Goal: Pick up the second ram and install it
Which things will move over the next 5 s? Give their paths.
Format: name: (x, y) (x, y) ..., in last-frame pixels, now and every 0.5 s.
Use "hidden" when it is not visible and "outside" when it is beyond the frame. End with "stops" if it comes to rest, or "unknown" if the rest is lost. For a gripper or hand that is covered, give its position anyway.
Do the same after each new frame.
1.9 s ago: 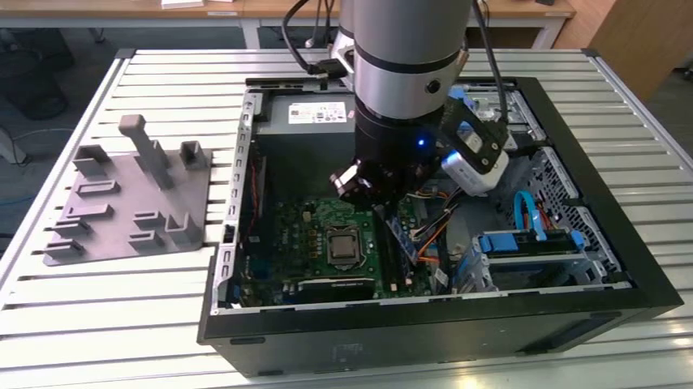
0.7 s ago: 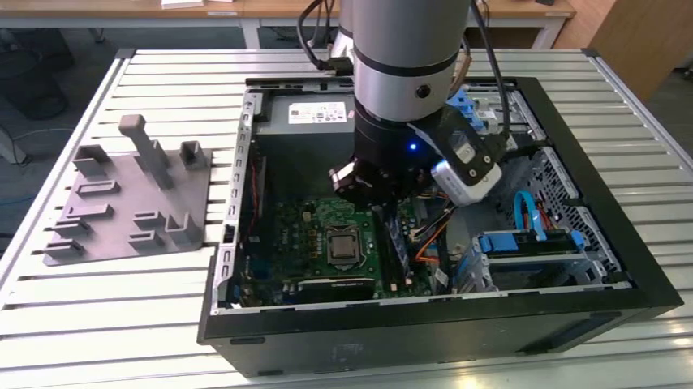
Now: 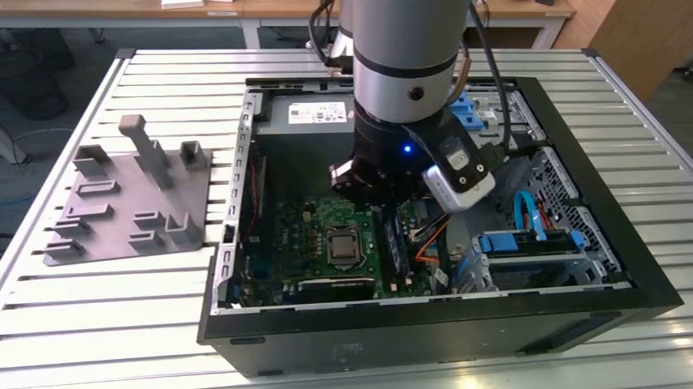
blue RAM stick: (389, 218) (388, 219) (386, 220) (382, 221) (381, 221) (382, 223) (384, 225) (385, 228) (387, 230) stops

